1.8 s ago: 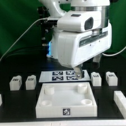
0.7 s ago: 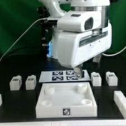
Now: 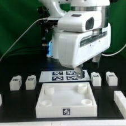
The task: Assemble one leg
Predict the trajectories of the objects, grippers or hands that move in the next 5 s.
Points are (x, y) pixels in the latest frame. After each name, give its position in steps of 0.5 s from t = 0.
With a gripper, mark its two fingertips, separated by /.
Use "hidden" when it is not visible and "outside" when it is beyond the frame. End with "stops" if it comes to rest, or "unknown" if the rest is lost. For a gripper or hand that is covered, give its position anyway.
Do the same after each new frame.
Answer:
white square tabletop: (66, 100) (66, 100) (66, 100) (66, 100) (68, 101) (73, 103) (84, 105) (92, 107) (94, 108) stops
gripper: (82, 77)/(93, 69) (70, 75)/(70, 66) (67, 87)/(65, 77) (65, 93)/(63, 84) (64, 89)/(64, 88) (64, 89)/(64, 88) (72, 91)/(72, 90) (86, 95)/(86, 94) (86, 96)/(85, 93) (86, 100)/(84, 90) (86, 100)/(84, 90)

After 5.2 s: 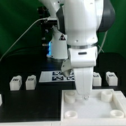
gripper: (86, 100)/(84, 89) (87, 81)/(93, 73) (99, 71)/(115, 66) (102, 69)/(123, 67) (108, 70)/outside (107, 73)/(125, 72) (106, 74)/(124, 73) (107, 78)/(125, 78) (106, 80)/(123, 79) (111, 80)/(119, 79) (111, 80)/(119, 79)

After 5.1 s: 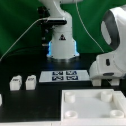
white table leg: (113, 79) (110, 67) (110, 55) (106, 49) (107, 51) (108, 57) (113, 66) (118, 80) (117, 91) (118, 96) (118, 98)
gripper: (111, 80)/(119, 79) (108, 69)/(117, 68) (107, 57)/(117, 55) (102, 40)/(113, 38) (101, 37)/(113, 36) (101, 45)/(112, 43) (109, 49)/(123, 47) (111, 69)/(124, 67) (111, 80)/(123, 78) (112, 86)/(124, 84) (111, 91)/(123, 89)

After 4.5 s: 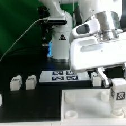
white table leg: (118, 96) (118, 98) (118, 100) stops
gripper: (112, 86)/(124, 84) (111, 91)/(123, 89) (111, 92)/(123, 89) (104, 94)/outside (104, 95)/outside (103, 89)/outside (103, 89)/outside (105, 89)/outside (103, 95)/outside (106, 97)/outside (110, 96)/(123, 95)

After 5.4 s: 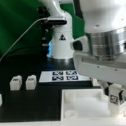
white table leg: (117, 100) (119, 101) (118, 101) (118, 102) (118, 102) (117, 102) (117, 102) (117, 102) stops
gripper: (110, 96)/(121, 99) (116, 95)/(120, 101) (114, 93)/(125, 104) (112, 91)/outside (105, 97)/outside (108, 99)/(124, 96) (111, 97)/(124, 98) (113, 96)/(120, 101) (117, 95)/(121, 102) (113, 92)/outside (109, 95)/outside

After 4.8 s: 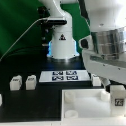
gripper: (110, 93)/outside (105, 97)/outside (113, 97)/outside (112, 95)/(123, 99) (115, 95)/(118, 101) (112, 92)/outside (107, 94)/outside (107, 98)/outside (113, 96)/outside (115, 95)/(123, 100) (116, 95)/(122, 101)

